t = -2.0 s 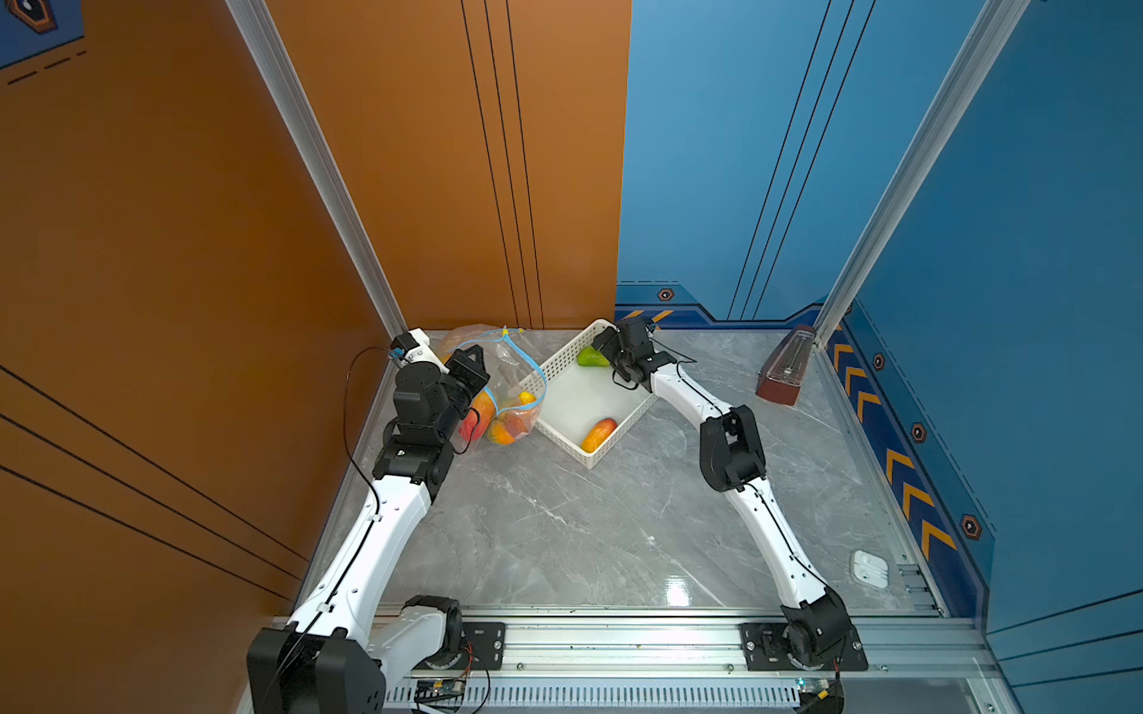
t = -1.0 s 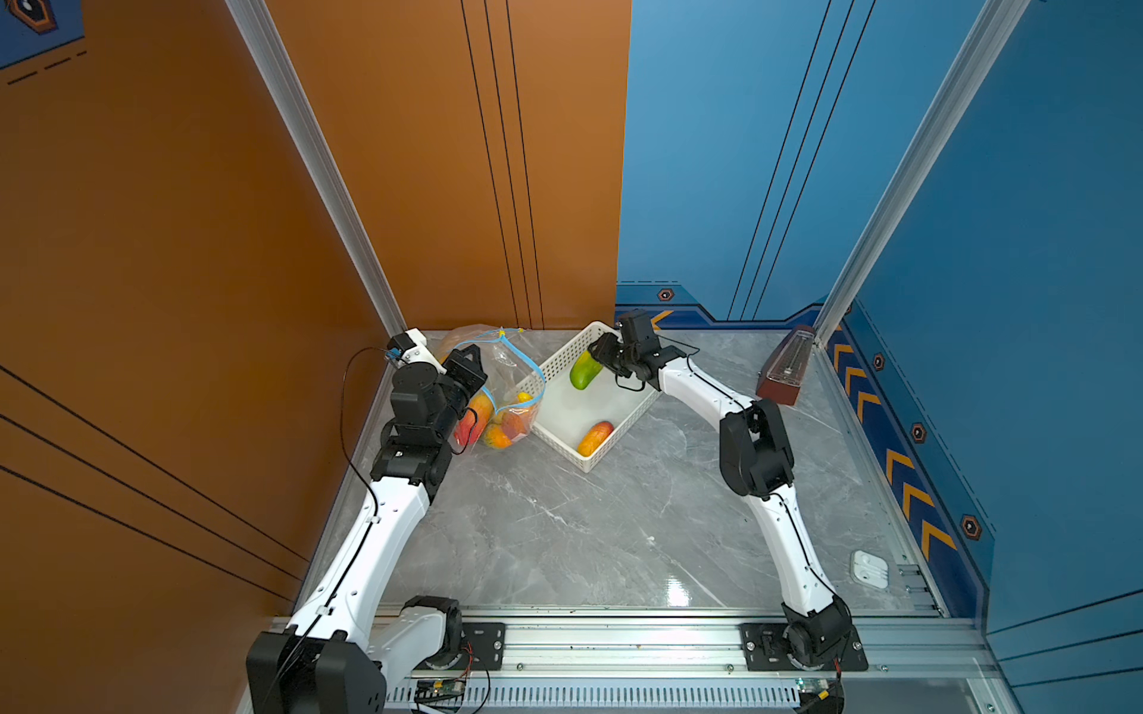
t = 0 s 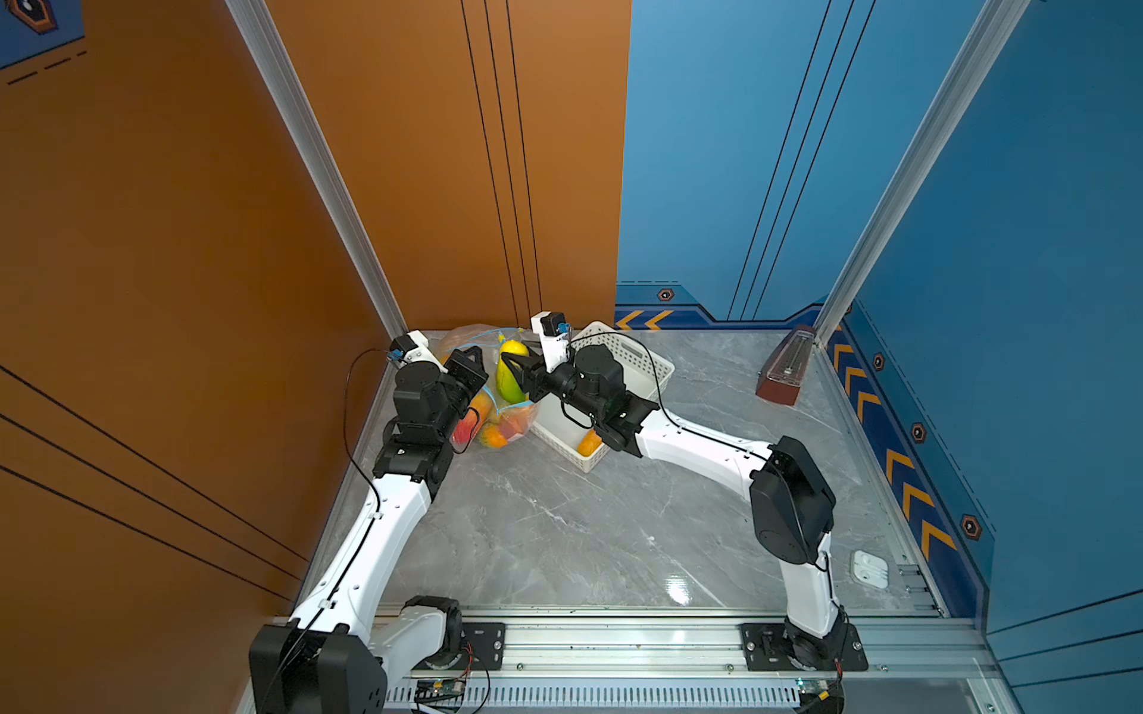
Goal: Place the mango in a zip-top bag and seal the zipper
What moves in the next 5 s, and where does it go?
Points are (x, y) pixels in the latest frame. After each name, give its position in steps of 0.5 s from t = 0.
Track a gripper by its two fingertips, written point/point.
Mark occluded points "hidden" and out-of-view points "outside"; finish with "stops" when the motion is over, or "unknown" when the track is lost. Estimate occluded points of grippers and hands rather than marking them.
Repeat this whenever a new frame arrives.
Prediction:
green-yellow mango: (513, 371) (513, 379) (516, 382) (518, 388) (515, 388) (502, 407) (493, 416) (486, 419) stops
robot's left gripper: (478, 349)/(478, 348) (477, 349)/(477, 348) (479, 340)/(479, 340) (486, 344)/(486, 343) (482, 356)/(482, 356) (482, 360)/(482, 359) (462, 376)/(462, 376) (458, 379)/(459, 378) stops
robot's right gripper: (504, 355)/(521, 344) (516, 339)/(525, 333) (519, 372)/(539, 355) (514, 361)/(517, 358) (528, 328)/(529, 328) (518, 321)/(519, 320) (518, 358)/(541, 353) (572, 361)/(605, 358) (576, 432)/(603, 424) (583, 435)/(612, 431) (580, 440)/(601, 437)

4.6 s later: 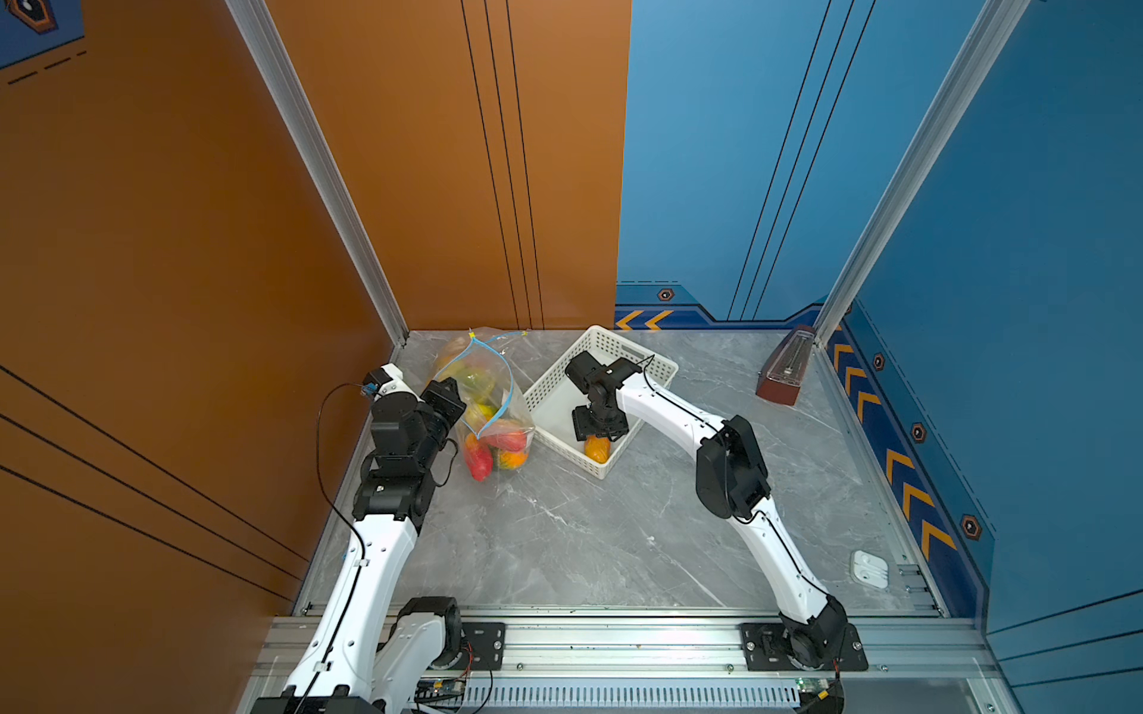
orange-red mango: (598, 444) (593, 446) (595, 391) (532, 377) (484, 391) (505, 413) (524, 423) (523, 422) (513, 413) (526, 413) (533, 420)
clear zip-top bag of mangoes with blue zipper: (495, 409) (495, 409) (495, 409) (495, 410) (495, 411) (498, 412) (512, 427) (516, 424) (516, 410) (536, 413) (544, 419)
robot's left gripper: (452, 381)/(453, 380) (451, 380)/(451, 379) (457, 380)/(457, 379) (462, 379)/(462, 378) (463, 378)/(463, 378) (469, 376)/(469, 376) (509, 387)/(509, 386) (500, 392)/(520, 373) (490, 358)/(503, 343) (547, 369)/(558, 362) (552, 373)/(563, 366)
robot's right gripper: (582, 438)/(609, 434) (581, 440)/(600, 437) (580, 374)/(600, 372) (483, 333)/(501, 322) (469, 361)/(496, 346) (506, 334)/(537, 323) (520, 370)/(548, 369) (543, 375)/(555, 377) (536, 338)/(536, 337) (539, 322)/(553, 326) (563, 338)/(596, 346)

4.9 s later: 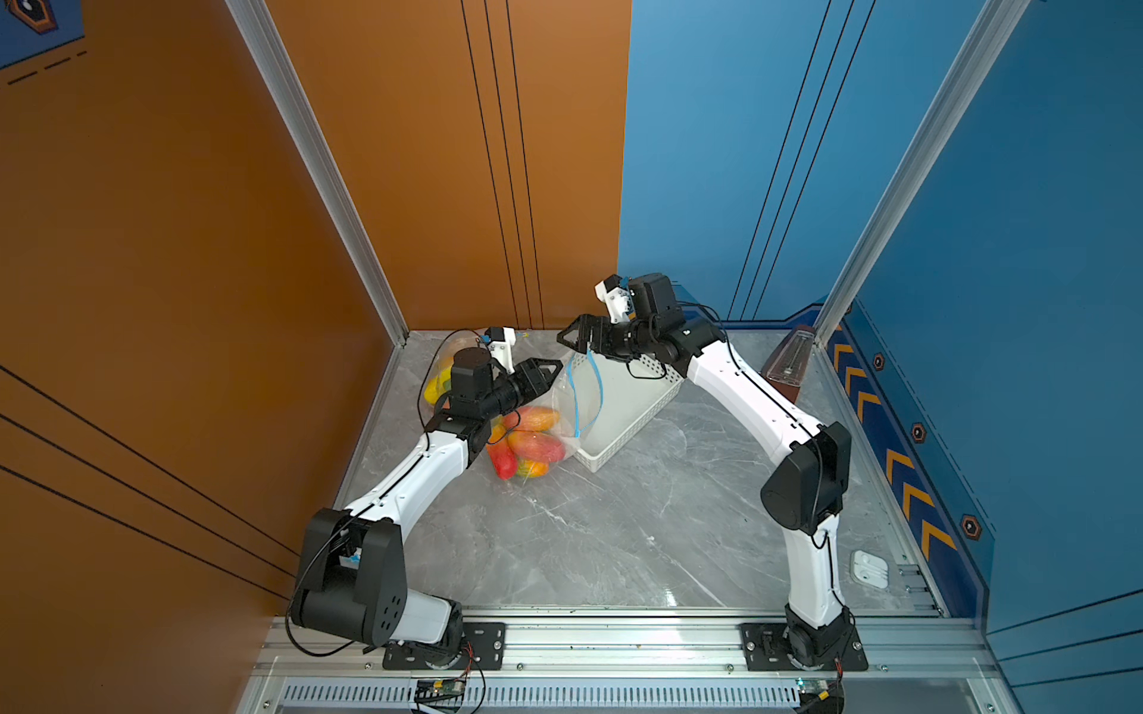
orange-red mango: (532, 419) (539, 423) (541, 423) (540, 420) (544, 427) (556, 439) stops
clear zip-top bag of mangoes with blue zipper: (543, 418) (551, 426) (552, 425) (549, 422) (553, 421) (568, 436) stops
robot's left gripper: (551, 371)/(562, 364) (555, 387)/(565, 380) (560, 396)/(571, 391) (549, 395)/(567, 385) (528, 320)/(547, 341) (552, 348)/(556, 375) (570, 378)/(569, 382) (567, 379)/(568, 379) (566, 374)/(566, 374) stops
robot's right gripper: (559, 338)/(590, 346) (576, 379)/(610, 389) (585, 372)/(617, 383) (582, 378)/(588, 380) (568, 381)/(568, 381) (579, 404)/(579, 403) (581, 403)/(581, 402) (577, 366)/(585, 358) (555, 357)/(559, 355) stops

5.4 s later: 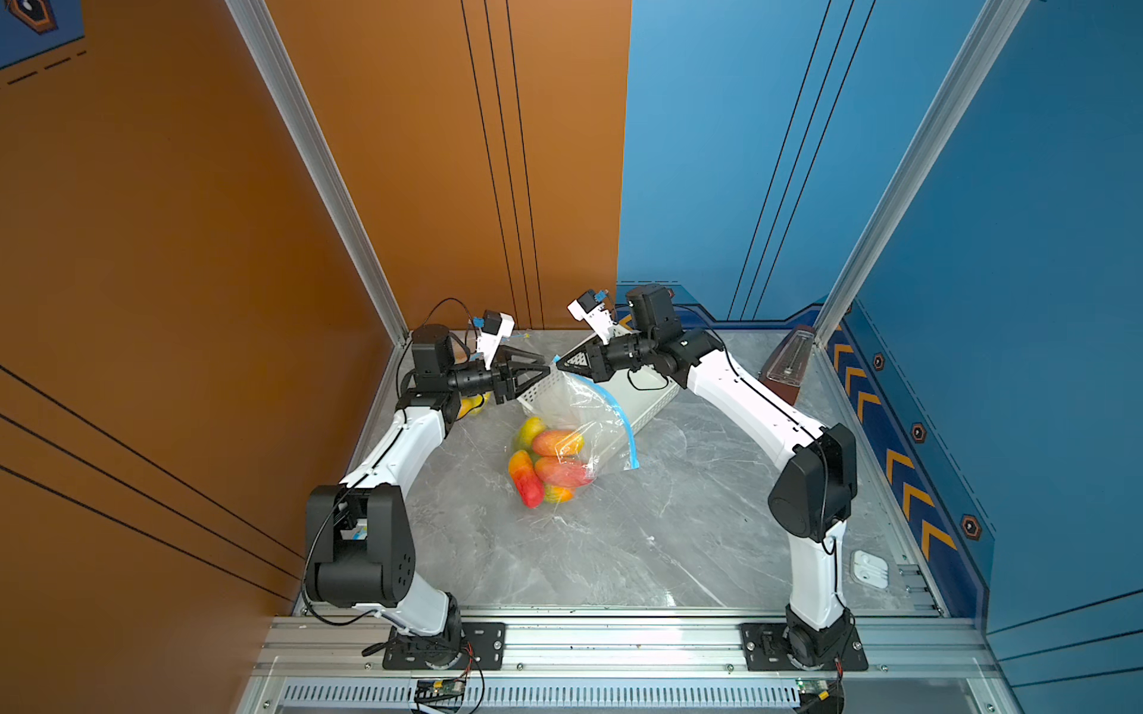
green-yellow mango: (530, 434) (529, 435) (533, 436) (533, 436) (529, 436) (514, 439) (499, 448) (507, 448) (508, 447) (512, 446) (518, 444)
orange-red mango: (557, 443) (557, 446) (560, 449) (561, 449) (558, 447) (545, 440) (533, 433) (539, 436) stops
clear zip-top bag of mangoes with blue zipper: (570, 436) (571, 443) (573, 447) (573, 447) (571, 443) (558, 431) (545, 419) (557, 419) stops
robot's left gripper: (544, 360)/(550, 371) (546, 346)/(549, 363) (555, 370)/(555, 383) (560, 378)/(560, 385) (559, 376)/(560, 376) (528, 353)/(528, 353) (496, 350)/(496, 350) (473, 358)/(507, 363) (432, 447)/(476, 438) (451, 436)/(493, 435) (453, 427)/(495, 427)
robot's right gripper: (558, 365)/(559, 364) (557, 374)/(558, 372) (560, 385)/(560, 383) (561, 384)/(562, 382) (566, 380)/(567, 378) (583, 388)/(585, 387) (617, 397)/(619, 396) (613, 387)/(634, 379) (728, 400)/(774, 400) (755, 435)/(800, 441) (745, 428)/(790, 433)

